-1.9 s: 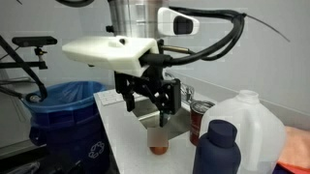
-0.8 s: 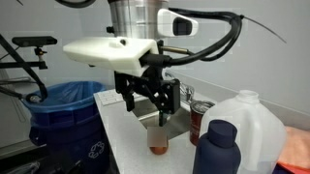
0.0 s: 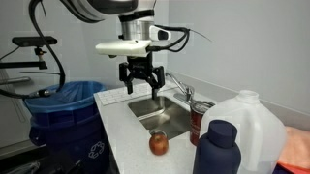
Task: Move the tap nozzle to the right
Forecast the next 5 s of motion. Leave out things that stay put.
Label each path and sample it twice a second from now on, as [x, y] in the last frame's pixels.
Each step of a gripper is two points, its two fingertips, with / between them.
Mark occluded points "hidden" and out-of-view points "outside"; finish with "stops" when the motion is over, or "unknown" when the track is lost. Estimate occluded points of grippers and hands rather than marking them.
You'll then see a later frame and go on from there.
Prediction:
gripper: [154, 99]/[131, 94] [163, 88]/[143, 86] [164, 88]/[144, 86] [164, 80]/[144, 79] [169, 74]/[152, 74] [172, 68]/[157, 69] [173, 70]/[159, 71] [170, 69]/[158, 69] [171, 74]/[158, 74] [170, 77]/[158, 76] [168, 79]/[155, 78]

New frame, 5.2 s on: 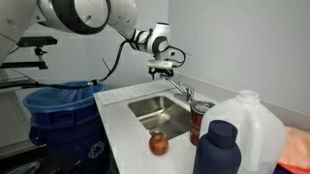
gripper: [167, 81]/[154, 80] [164, 84]/[151, 82] [163, 87]/[149, 84] [163, 90]/[149, 88] [163, 91]/[148, 89] [163, 92]/[147, 89] [161, 91]/[146, 88] [157, 80]/[141, 77] [158, 65]/[141, 64] [160, 56]/[142, 57] [158, 53]/[139, 55]

